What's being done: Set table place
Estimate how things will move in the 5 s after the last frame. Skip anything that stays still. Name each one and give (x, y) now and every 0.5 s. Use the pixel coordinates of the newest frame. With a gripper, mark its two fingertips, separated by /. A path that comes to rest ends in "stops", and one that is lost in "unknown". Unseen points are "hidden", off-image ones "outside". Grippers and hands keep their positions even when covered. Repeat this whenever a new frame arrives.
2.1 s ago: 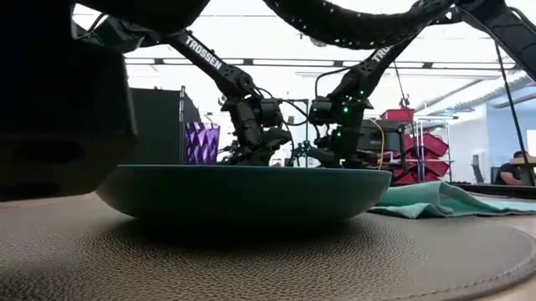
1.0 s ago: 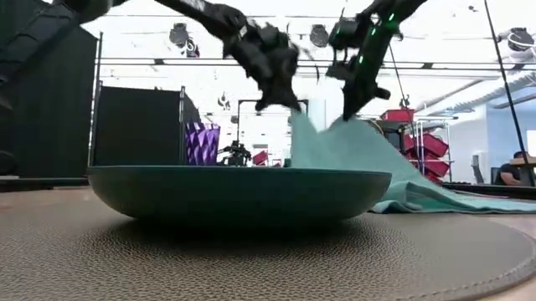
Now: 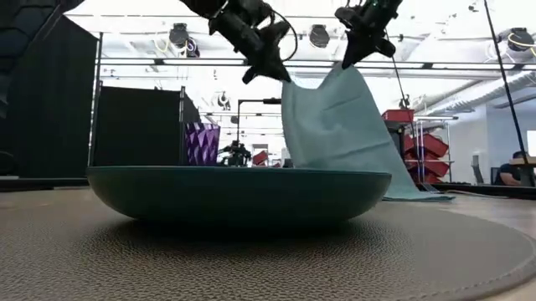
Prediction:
light teal cloth napkin: (343, 144) (348, 156) (360, 179) (361, 180) (366, 182) (379, 186) (389, 188) (395, 189) (398, 190) stops
shallow teal bowl: (240, 196) (240, 196) (240, 196) (240, 196) (237, 196) (185, 175) (156, 174) (164, 196) (167, 205) stops
round brown leather placemat: (245, 244) (245, 244) (245, 244) (245, 244) (243, 246) (232, 252) (227, 256) stops
left gripper: (288, 82)/(291, 80) (286, 135)/(291, 130) (291, 138)/(298, 132) (307, 171)/(317, 167) (312, 189)/(322, 187) (323, 189)/(330, 188) (322, 178)/(328, 175) (308, 161)/(313, 158) (308, 150)/(314, 144) (318, 142)/(324, 133) (328, 134)/(334, 121)
right gripper: (343, 69)/(346, 68) (340, 93)/(343, 92) (348, 142)/(351, 141) (349, 145)/(352, 144) (354, 147)/(357, 146) (365, 150)/(368, 149) (377, 152)/(381, 151) (388, 155)/(392, 154) (394, 157)/(399, 155) (397, 157)/(401, 156) (399, 158)/(404, 156)

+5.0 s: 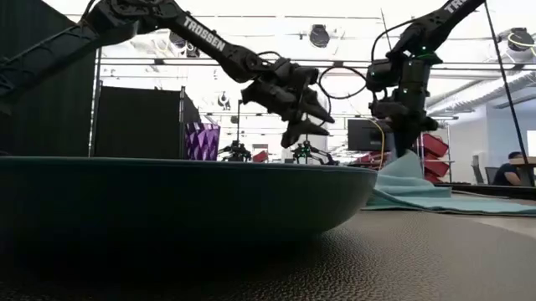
left gripper: (328, 134)/(334, 121) (338, 136)/(344, 124) (348, 138)/(354, 127) (331, 156)/(337, 153) (358, 146)/(363, 143) (364, 163)/(371, 158) (364, 178)/(372, 173) (354, 190)/(364, 185) (350, 196)/(358, 192) (339, 198)/(345, 196) (318, 200)/(323, 198)
right gripper: (399, 158)/(404, 156) (397, 156)/(403, 154) (395, 154)/(403, 151) (401, 157)/(406, 155) (425, 159)/(433, 161) (423, 161)/(430, 164) (419, 161)/(426, 164) (415, 158)/(422, 163) (420, 175)/(428, 179) (425, 198)/(435, 200) (425, 194)/(439, 196)

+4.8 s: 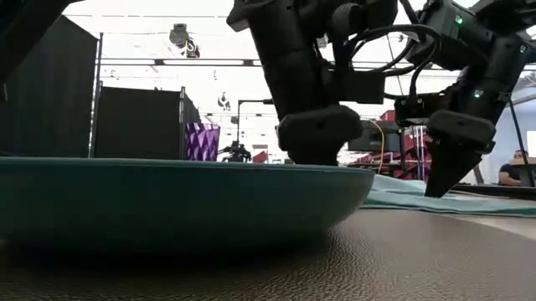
left gripper: (323, 201)/(328, 200) (310, 198)/(315, 196) (314, 186)/(319, 184) (319, 172)/(324, 170) (308, 162)/(313, 160) (309, 164)/(317, 160) (329, 179)/(338, 173) (345, 179)/(353, 175) (334, 182)/(341, 179) (309, 172)/(314, 170) (312, 181)/(320, 177)

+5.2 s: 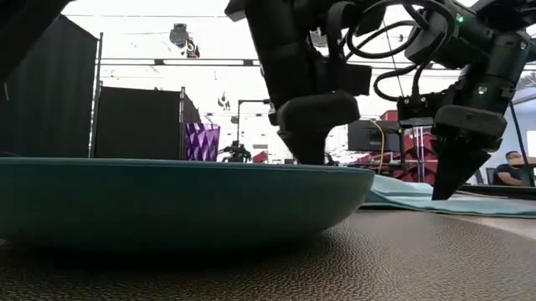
left gripper: (313, 184)/(322, 180) (334, 185)/(343, 180) (352, 182)/(360, 177) (325, 189)/(332, 186) (307, 177)/(312, 175) (312, 181)/(320, 178) (322, 177)/(329, 173) (315, 124)/(321, 121) (307, 88)/(313, 82) (306, 81)/(314, 70) (306, 75)/(315, 58)
right gripper: (432, 199)/(446, 200) (432, 200)/(446, 201) (432, 200)/(446, 201) (435, 198)/(450, 199) (436, 196)/(451, 198) (437, 196)/(453, 198) (435, 190)/(446, 193) (442, 144)/(449, 148) (458, 125)/(465, 128) (475, 139)/(483, 143) (492, 153)/(501, 157)

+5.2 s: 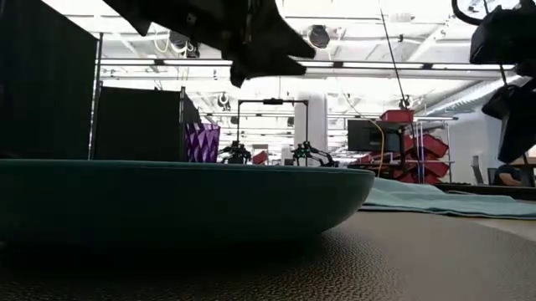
light teal cloth napkin: (409, 198) (409, 198) (409, 198) (409, 198) (409, 198) (409, 198) (409, 197) (412, 196) (406, 161) (387, 132) (350, 110)
shallow teal bowl: (166, 205) (166, 205) (166, 205) (163, 205) (157, 206) (171, 205) (178, 204) stops
left gripper: (306, 72)/(316, 54) (329, 120)/(337, 110) (332, 156)/(339, 151) (319, 179)/(328, 173) (305, 198)/(317, 192) (308, 199)/(313, 196) (308, 199)/(313, 196) (308, 199)/(313, 196) (326, 124)/(331, 120) (337, 79)/(342, 74) outside
right gripper: (498, 159)/(508, 163) (517, 192)/(528, 196) (522, 205)/(534, 209) (521, 205)/(534, 209) (520, 205)/(533, 209) (520, 205)/(533, 209) (519, 206)/(534, 208) (530, 192)/(534, 193) (486, 130)/(491, 133) (459, 93)/(465, 97) outside

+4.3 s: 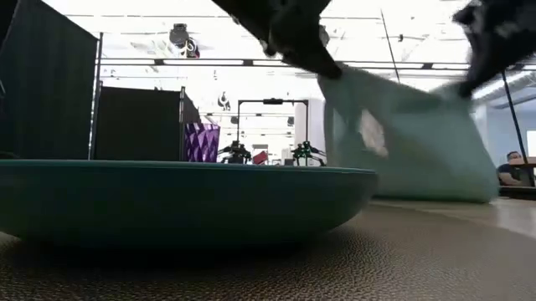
light teal cloth napkin: (402, 140) (365, 119) (328, 97) (301, 77) (303, 97) (301, 110) (308, 71) (310, 88) (308, 109) (307, 130) (305, 150)
left gripper: (337, 79)/(342, 74) outside outside outside outside (261, 13)/(265, 9) outside outside outside outside (260, 84)/(265, 81)
right gripper: (459, 93)/(465, 97) outside outside outside outside (332, 32)/(338, 32) outside outside outside outside (348, 105)/(352, 105)

